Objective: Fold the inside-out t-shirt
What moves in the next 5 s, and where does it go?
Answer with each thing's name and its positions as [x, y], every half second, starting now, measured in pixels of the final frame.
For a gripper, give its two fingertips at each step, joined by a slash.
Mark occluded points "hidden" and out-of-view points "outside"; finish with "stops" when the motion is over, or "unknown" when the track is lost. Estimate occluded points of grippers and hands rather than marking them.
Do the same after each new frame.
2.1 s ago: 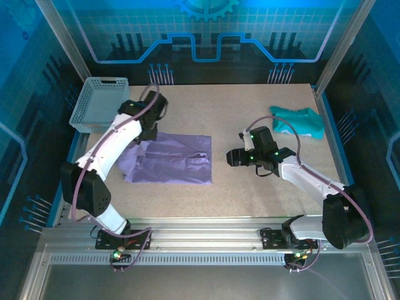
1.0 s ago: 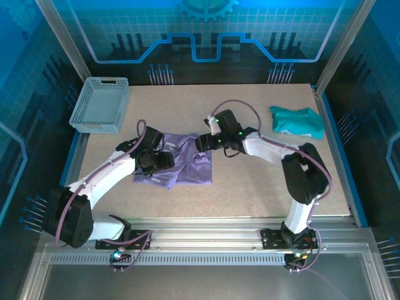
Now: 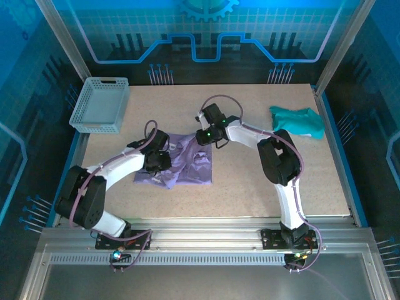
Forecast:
purple t-shirt: [174, 160] [178, 158] [181, 159] [181, 159] [181, 159] [181, 159] [181, 159] [181, 159] [181, 159] [195, 170] [199, 174]
robot's left gripper: [164, 166]/[165, 166] [201, 162]/[202, 162] [211, 163]/[222, 166] [165, 153]/[177, 149] [164, 157]/[176, 153] [163, 168]/[175, 164] [163, 168]/[175, 163] [158, 160]/[170, 155] [158, 150]/[168, 144] [184, 184]/[195, 181] [175, 140]/[185, 136]
robot's right gripper: [199, 140]/[201, 139] [203, 133]/[206, 133] [216, 132]/[223, 133] [207, 146]/[218, 145] [200, 133]/[204, 133] [211, 126]/[214, 126] [195, 145]/[202, 142] [200, 161]/[209, 157] [202, 176]/[212, 174] [218, 139]/[228, 139] [221, 138]/[230, 138]

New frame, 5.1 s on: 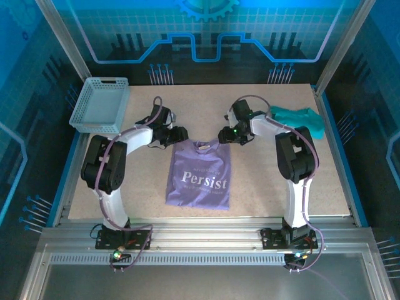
purple t-shirt: [199, 174] [199, 173] [199, 173] [199, 173] [199, 173] [199, 174] [199, 152] [201, 117] [207, 136] [211, 158] [211, 158]
robot's left gripper: [176, 141]/[186, 138] [177, 139]/[177, 139] [170, 141]/[173, 140] [166, 139]/[177, 134] [172, 146]/[182, 142] [178, 146]/[180, 145] [179, 140]/[180, 140] [176, 84]/[176, 84] [186, 154]/[186, 154] [185, 148]/[185, 148] [174, 147]/[182, 143]
robot's right gripper: [221, 141]/[229, 141] [225, 142]/[225, 142] [227, 141]/[228, 141] [222, 139]/[233, 140] [219, 143]/[231, 144] [216, 145]/[220, 145] [219, 136]/[219, 136] [227, 83]/[228, 83] [226, 144]/[226, 144] [228, 141]/[228, 141] [234, 140]/[245, 140]

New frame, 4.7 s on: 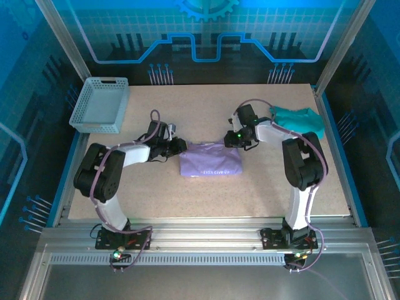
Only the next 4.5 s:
purple t-shirt: [211, 158] [211, 158] [211, 158] [210, 157] [212, 154] [256, 115] [276, 110] [291, 112] [298, 116] [302, 119]
robot's left gripper: [183, 148]/[186, 147] [171, 148]/[181, 143] [182, 159]/[186, 157] [184, 159]/[186, 158] [179, 158]/[188, 153] [170, 146]/[180, 141] [168, 149]/[179, 143] stops
robot's right gripper: [226, 144]/[230, 144] [237, 143]/[251, 143] [226, 155]/[239, 157] [226, 154]/[231, 155] [232, 147]/[232, 147] [264, 104]/[265, 104] [287, 93]/[287, 93] [319, 101]/[320, 101] [316, 108]/[324, 107] [300, 113]/[320, 112]

